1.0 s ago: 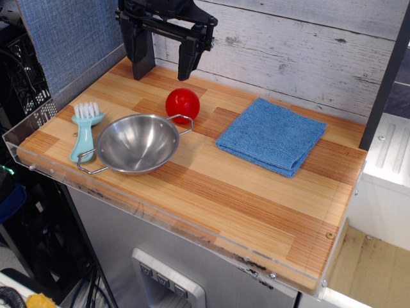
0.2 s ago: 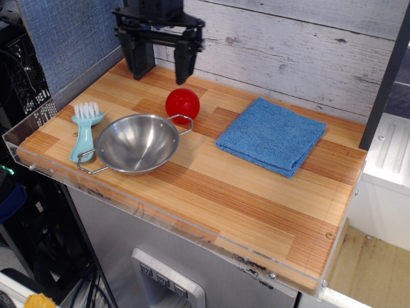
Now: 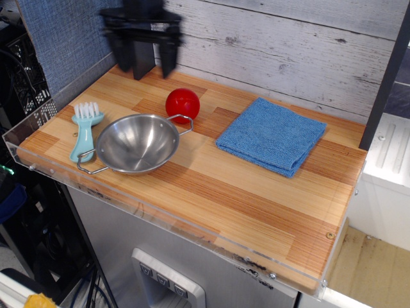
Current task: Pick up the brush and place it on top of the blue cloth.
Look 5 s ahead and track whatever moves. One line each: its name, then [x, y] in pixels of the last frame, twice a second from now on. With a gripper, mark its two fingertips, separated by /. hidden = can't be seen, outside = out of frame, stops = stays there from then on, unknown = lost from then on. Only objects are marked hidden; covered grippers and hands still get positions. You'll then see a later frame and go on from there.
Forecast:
light blue brush with white bristles: [85, 131] [85, 131] [85, 131] [85, 131] [85, 136] [80, 128] [53, 83] [138, 65] [231, 61] [255, 103] [259, 113]
black robot gripper: [125, 71]/[167, 77] [96, 89]/[136, 96] [67, 107]/[106, 116] [52, 115]/[91, 121] [67, 132]/[103, 135] [63, 124]/[96, 127] [35, 82]/[70, 85] [115, 61]/[155, 66] [201, 56]/[247, 61] [230, 96]/[271, 105] [236, 107]/[275, 116]

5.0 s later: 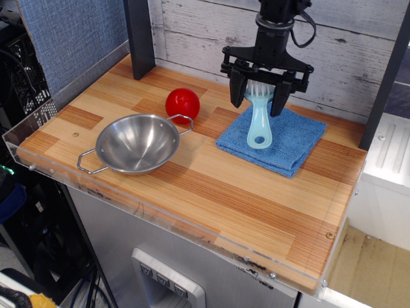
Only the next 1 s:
light blue brush with white bristles: [259, 113] [261, 126] [261, 129]
black robot gripper: [236, 107]/[275, 116] [229, 103]/[273, 111] [202, 44]/[253, 47]

